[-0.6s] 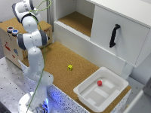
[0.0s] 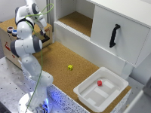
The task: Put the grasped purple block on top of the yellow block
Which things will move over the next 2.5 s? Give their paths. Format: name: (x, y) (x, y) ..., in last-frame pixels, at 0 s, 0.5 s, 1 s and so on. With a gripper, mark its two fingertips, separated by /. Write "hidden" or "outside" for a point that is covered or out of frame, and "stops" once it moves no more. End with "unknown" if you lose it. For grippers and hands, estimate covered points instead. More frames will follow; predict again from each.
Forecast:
purple block: (42, 33) (48, 41) (54, 48) (62, 56) (71, 61) (76, 63)
gripper: (43, 29)/(42, 29) (49, 37)/(48, 36) (57, 45)/(55, 43) (66, 51)/(64, 50) (73, 57)/(70, 56) (75, 59)/(73, 58)

